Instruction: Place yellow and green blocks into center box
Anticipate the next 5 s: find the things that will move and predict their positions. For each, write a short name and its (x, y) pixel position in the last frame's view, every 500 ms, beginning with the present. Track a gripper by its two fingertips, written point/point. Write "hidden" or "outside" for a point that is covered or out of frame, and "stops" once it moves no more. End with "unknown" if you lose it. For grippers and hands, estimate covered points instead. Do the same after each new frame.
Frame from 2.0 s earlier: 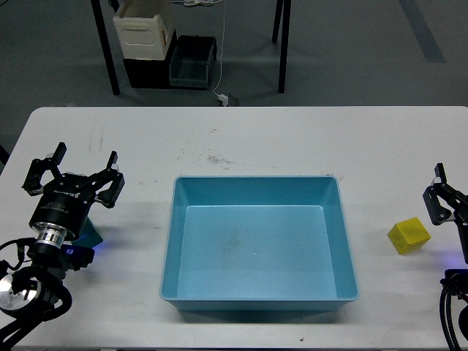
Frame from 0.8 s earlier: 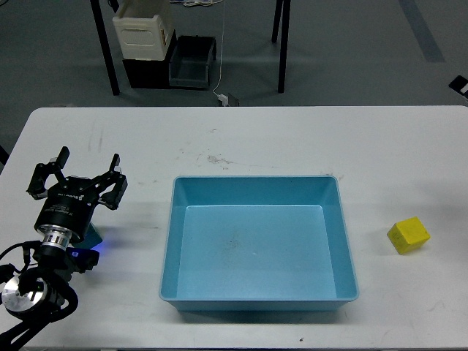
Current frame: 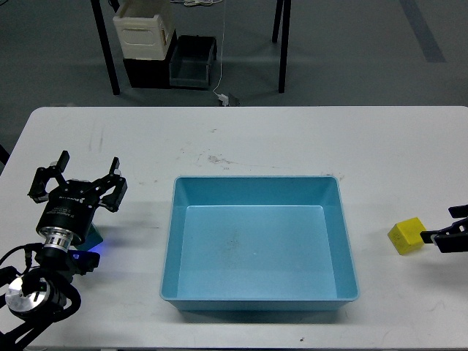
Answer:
yellow block: (409, 235) (409, 235) (409, 235) (409, 234) (413, 217) (375, 130) (296, 186) (269, 230) (268, 249) stops
left gripper: (65, 152)/(116, 158) (64, 153)/(115, 159) (63, 154)/(114, 160) (60, 155)/(111, 162) (60, 155)/(111, 162) (54, 151)/(106, 156) (43, 146)/(96, 149) (25, 138)/(79, 143) (3, 105)/(56, 130) (37, 85)/(53, 118) (56, 128)/(82, 141)
right gripper: (422, 236)/(450, 211) (418, 243)/(446, 219) (405, 246)/(431, 222) (396, 242)/(420, 219) (400, 222)/(423, 204) (362, 139)/(385, 115) (290, 200)/(303, 175) (265, 243)/(272, 217) (253, 243)/(260, 203) (177, 140)/(202, 111) (286, 55)/(295, 19)

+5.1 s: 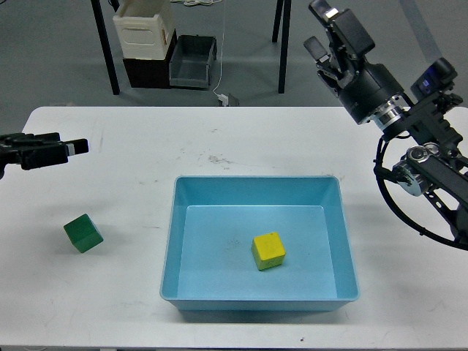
green block: (83, 233) (83, 233) (83, 233) (83, 233) (86, 232) (101, 207) (158, 159) (249, 228) (235, 236) (229, 248) (229, 248)
left gripper: (58, 137)/(87, 146) (79, 197)/(104, 226) (75, 208)/(100, 236) (75, 212)/(97, 240) (76, 222)/(98, 245) (90, 198)/(109, 217) (145, 147)/(159, 174) (242, 212)/(250, 246) (234, 209)/(246, 241) (241, 151)/(260, 185) (181, 41)/(203, 86)
right gripper: (309, 42)/(315, 5) (423, 80)/(464, 42) (456, 98)/(467, 66) (461, 101)/(467, 72) (461, 102)/(467, 74) (462, 107)/(467, 79) (462, 111)/(467, 83) (461, 116)/(467, 89) (460, 113)/(467, 88) (449, 96)/(467, 79) (419, 77)/(467, 71)

